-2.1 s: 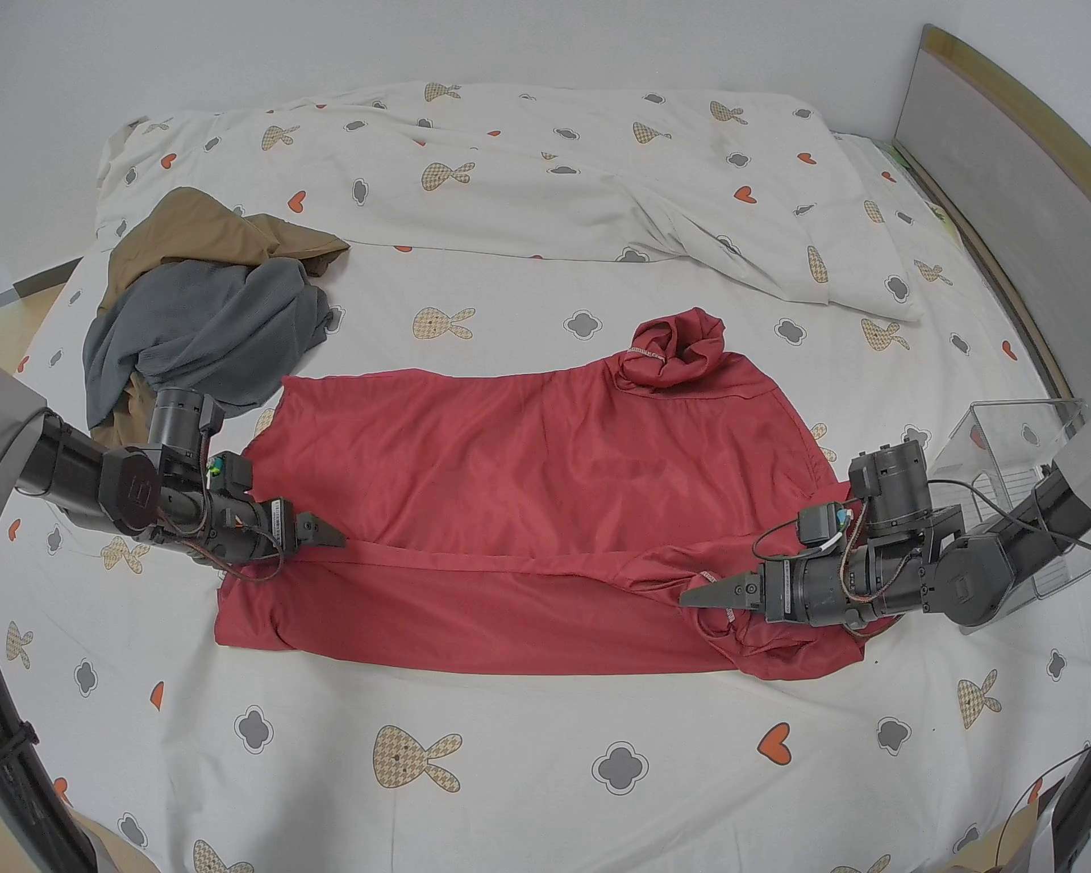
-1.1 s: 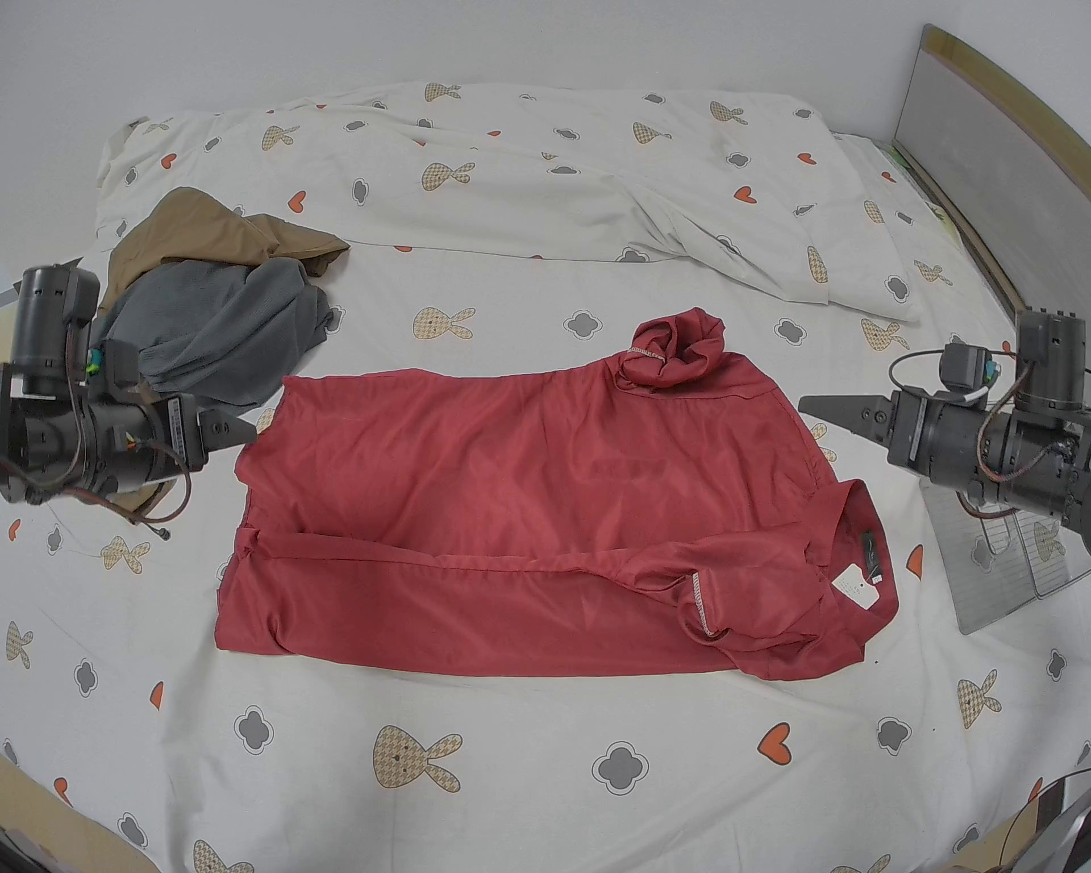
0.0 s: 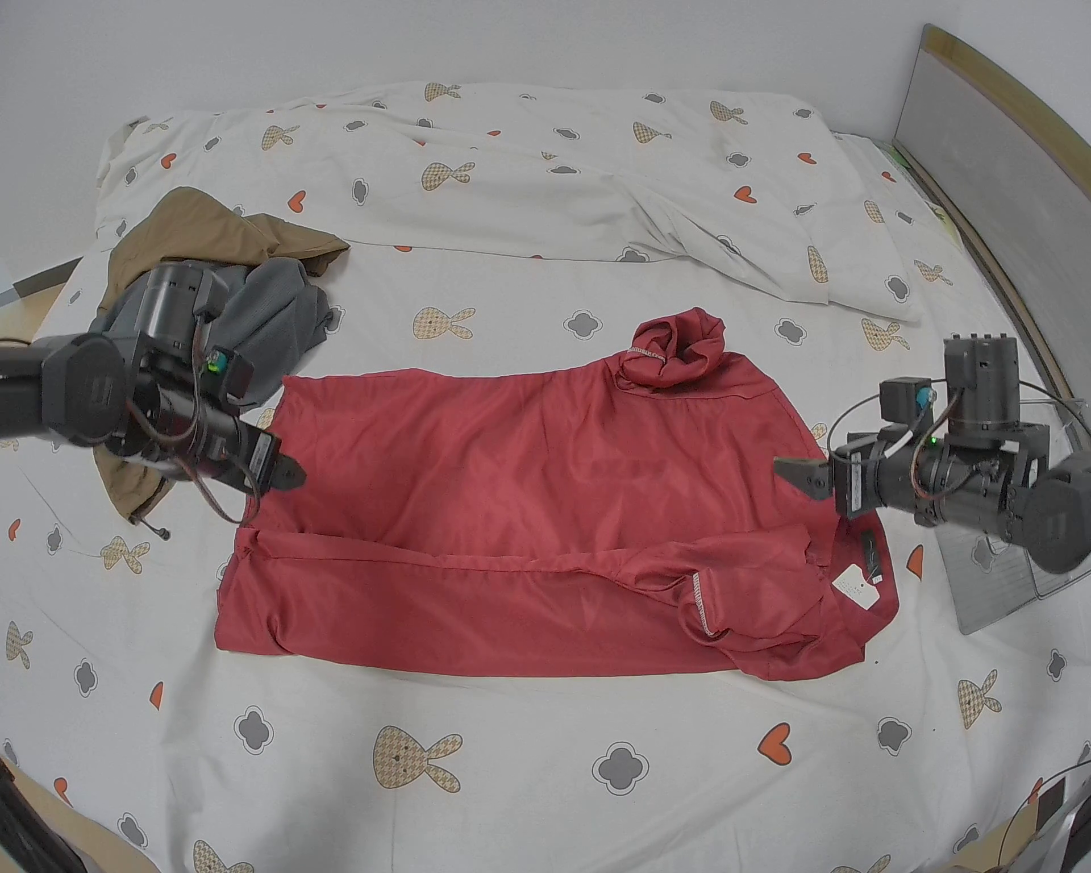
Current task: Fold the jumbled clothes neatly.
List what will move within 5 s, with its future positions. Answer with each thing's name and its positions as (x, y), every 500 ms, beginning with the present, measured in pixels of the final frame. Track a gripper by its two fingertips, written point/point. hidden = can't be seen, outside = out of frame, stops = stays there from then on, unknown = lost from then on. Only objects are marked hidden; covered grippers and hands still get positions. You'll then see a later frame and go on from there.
robot's left gripper: (229, 440)/(307, 473) (247, 547)/(328, 616) (285, 608)/(356, 684) (288, 591)/(358, 663) (284, 580)/(355, 649) (282, 578)/(353, 644) (278, 588)/(348, 654) stops
robot's right gripper: (780, 457)/(854, 437) (752, 661)/(832, 581) (741, 711)/(812, 627) (752, 683)/(824, 609) (751, 675)/(823, 605) (749, 673)/(820, 605) (783, 642)/(788, 637) (770, 657)/(794, 632) (766, 650)/(839, 585) (768, 623)/(844, 559) (784, 619)/(860, 554)

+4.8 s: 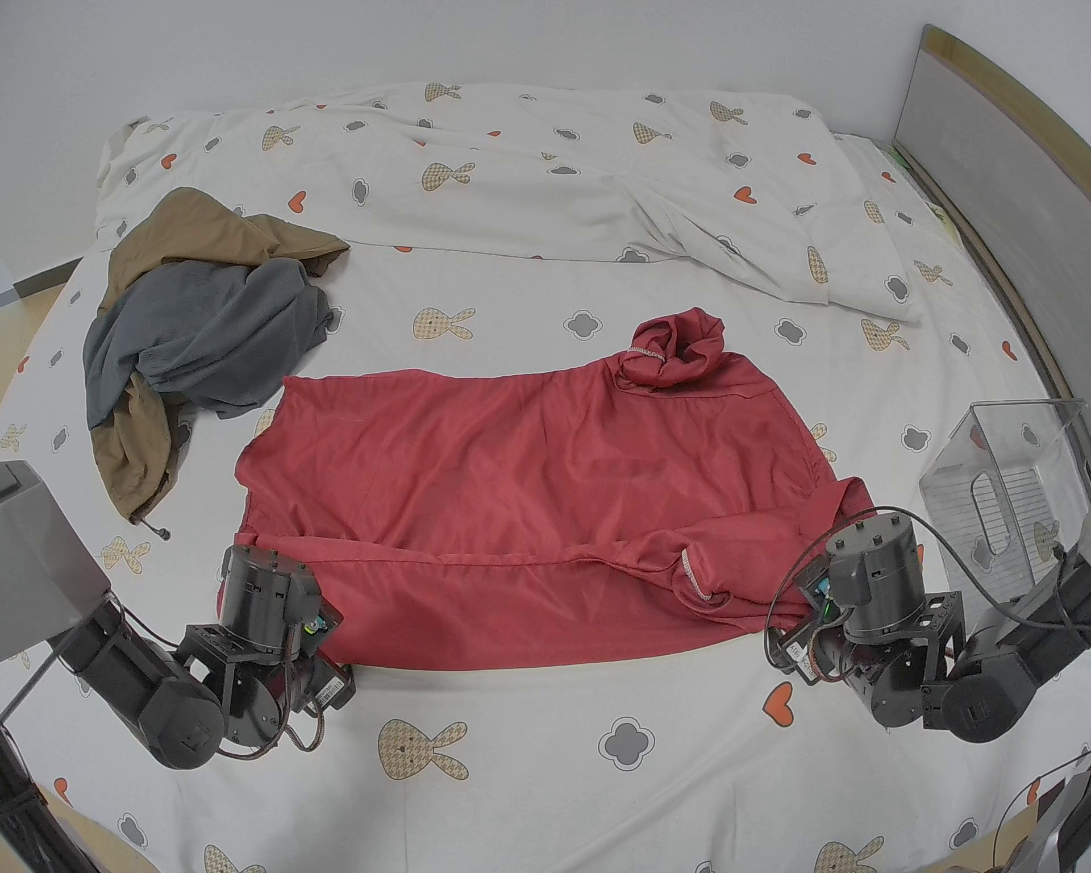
red shirt: (559, 515) (559, 517) (559, 517) (559, 517) (559, 517) (558, 515) (557, 525) (556, 537) (553, 570) (550, 602) (549, 614)
robot's left gripper: (279, 595)/(349, 662) (279, 596)/(349, 663) (279, 596)/(349, 663) (278, 597)/(347, 664) (276, 594)/(346, 661) (262, 572)/(335, 637) (295, 622)/(298, 625) (267, 659)/(271, 663) (249, 703)/(252, 706) (244, 726)/(251, 733) (199, 666)/(280, 741)
robot's right gripper: (777, 616)/(854, 551) (794, 630)/(870, 564) (801, 623)/(877, 559) (832, 616)/(836, 613) (832, 616)/(837, 613) (832, 617)/(836, 614) (833, 617)/(837, 613) (839, 657)/(843, 653) (849, 714)/(853, 709) (839, 757)/(846, 747) (811, 776)/(885, 691)

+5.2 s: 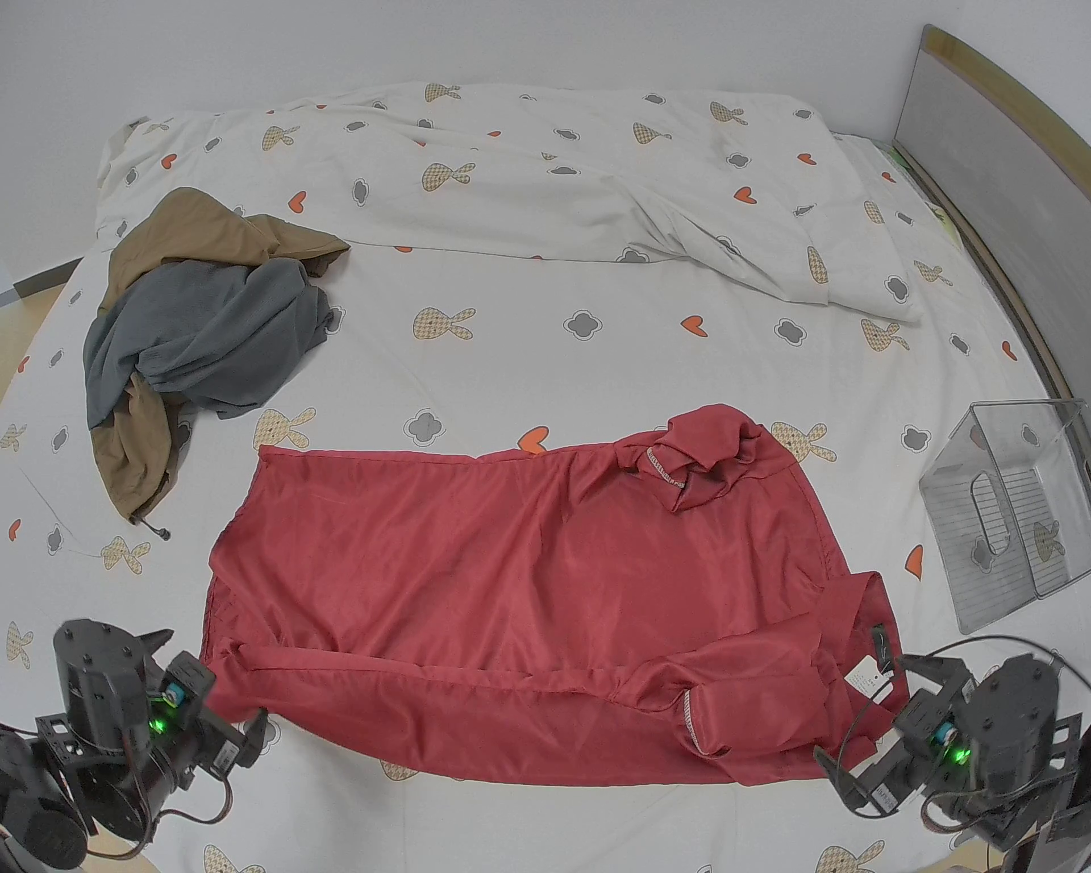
robot's left gripper: (180, 633)/(266, 704) (132, 561)/(228, 616) (166, 506)/(259, 530) (242, 496)/(319, 476) (242, 494)/(316, 471) (254, 507)/(329, 489) (262, 516)/(338, 500) (268, 522)/(345, 508) (272, 526)/(349, 513) stops
robot's right gripper: (820, 745)/(903, 659) (845, 629)/(930, 553) (793, 509)/(879, 479) (702, 393)/(786, 398) (708, 405)/(781, 415) (729, 410)/(787, 428) (724, 417)/(778, 435) (735, 425)/(787, 439) (711, 443)/(760, 457) (718, 435)/(746, 447) (732, 441)/(737, 443)

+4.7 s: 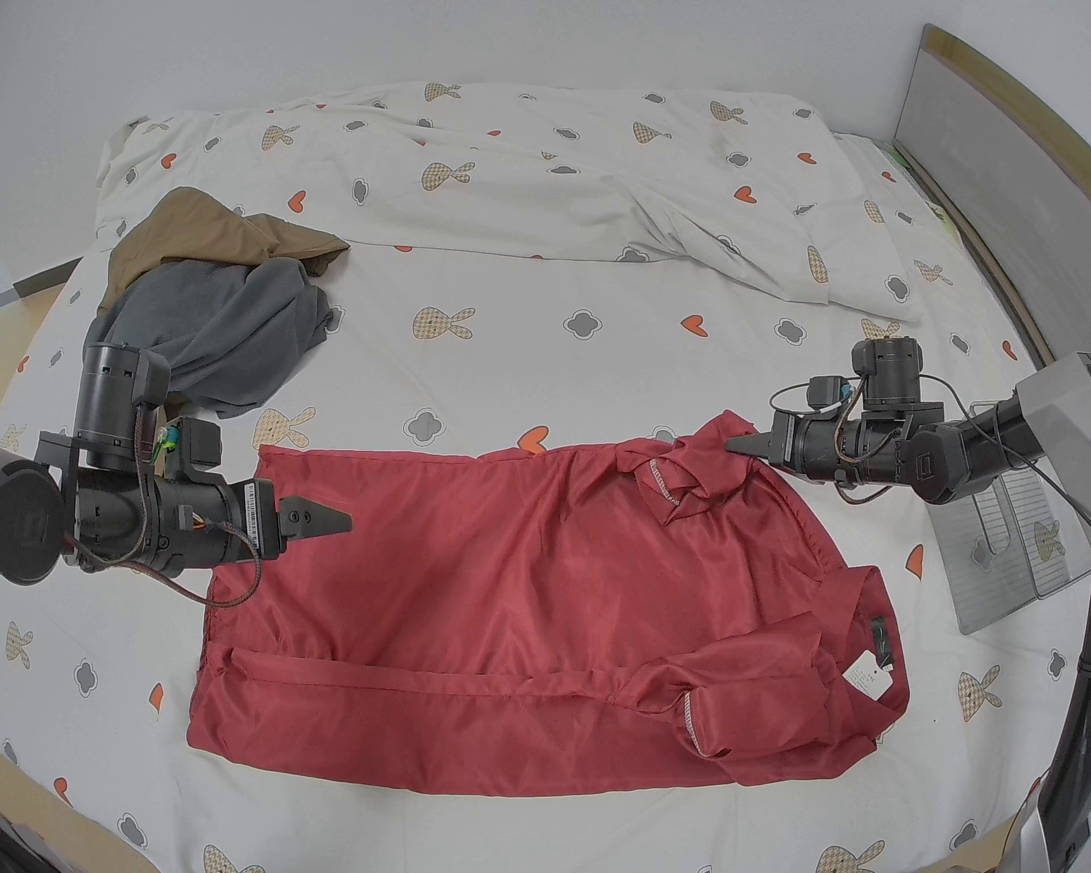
red shirt: (547, 616) (547, 616) (546, 617) (545, 617) (545, 617) (545, 616) (545, 627) (547, 651) (547, 667) stops
robot's left gripper: (275, 531)/(352, 517) (268, 517)/(345, 512) (239, 479)/(305, 498) (241, 465)/(300, 486) (277, 473)/(296, 480) (276, 465)/(279, 466) (260, 483)/(263, 484) (240, 549)/(243, 550) (219, 595)/(222, 597) (185, 596)/(254, 633) (162, 535)/(231, 560)
robot's right gripper: (730, 440)/(735, 442) (735, 440)/(740, 442) (721, 443)/(726, 445) (713, 449)/(719, 451) (710, 453)/(716, 455) (716, 446)/(722, 448) (758, 464)/(764, 465) (782, 532)/(787, 533) (794, 587)/(799, 587) (775, 611)/(820, 606) (809, 582)/(849, 577)

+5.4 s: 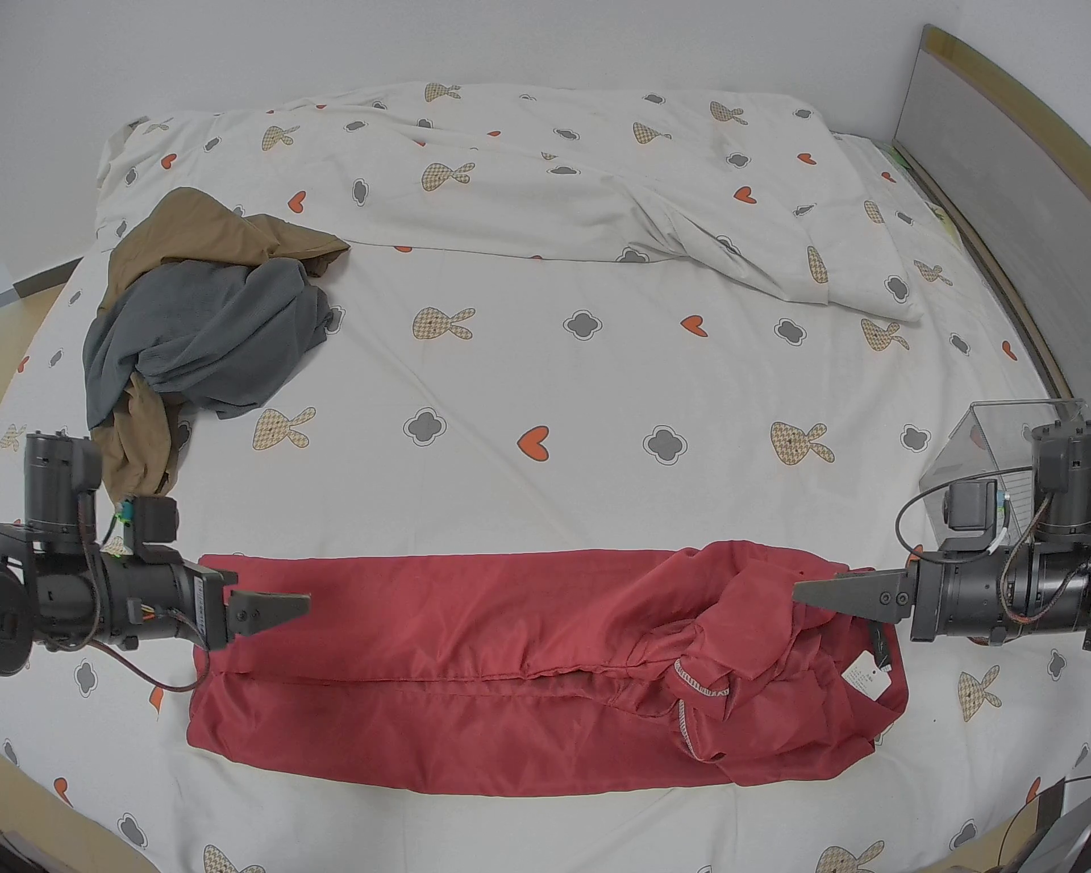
robot's left gripper: (240, 570)/(307, 593) (270, 638)/(331, 649) (239, 627)/(300, 633) (219, 612)/(280, 615) (169, 566)/(230, 557) (62, 436)/(123, 413) (156, 535)/(190, 512) (172, 617)/(185, 595) (200, 626)/(214, 611) (227, 632)/(242, 620) (239, 640)/(254, 630)
robot's right gripper: (801, 587)/(839, 579) (678, 563)/(732, 565) (693, 680)/(751, 675) (707, 695)/(763, 690) (784, 601)/(822, 605) (991, 429)/(970, 466) (1019, 408)/(989, 448) (1023, 405)/(991, 446) (1024, 401)/(993, 442) stops

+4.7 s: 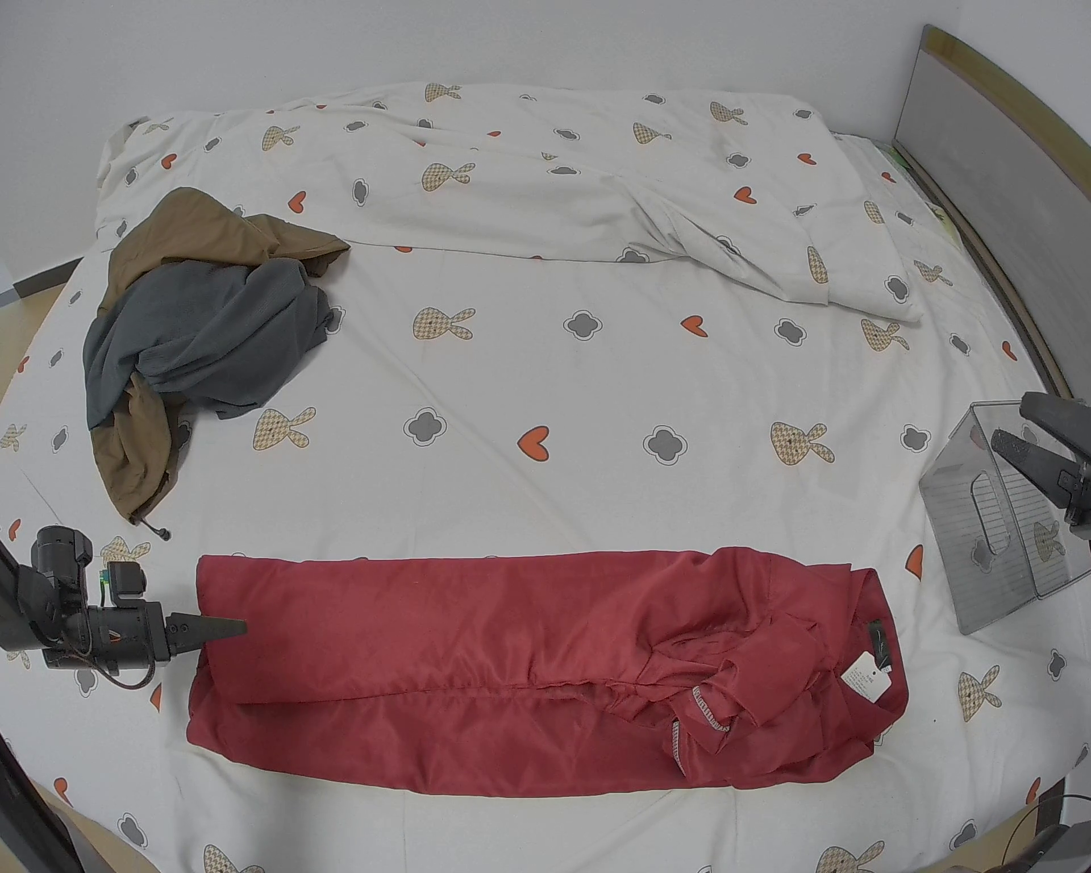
red shirt: (547, 672) (547, 672) (547, 672) (533, 671) (514, 670) (496, 668) (419, 649) (404, 635) (439, 626) (476, 629) (506, 651)
robot's left gripper: (230, 631)/(246, 621) (240, 644)/(255, 634) (234, 644)/(248, 632) (269, 661)/(283, 654) (268, 652)/(269, 652) (194, 612)/(196, 611) (94, 551)/(97, 551) (178, 533)/(180, 533) (313, 464)/(317, 463) (488, 517)/(494, 518) (587, 601)/(592, 602)
robot's right gripper: (1034, 398)/(999, 439) (1032, 405)/(997, 445) (1032, 407)/(996, 446) (1031, 412)/(993, 449) (1030, 413)/(993, 450) (1032, 412)/(993, 449) (1033, 412)/(993, 449) (1041, 413)/(997, 448) (1046, 414)/(1000, 448) stops

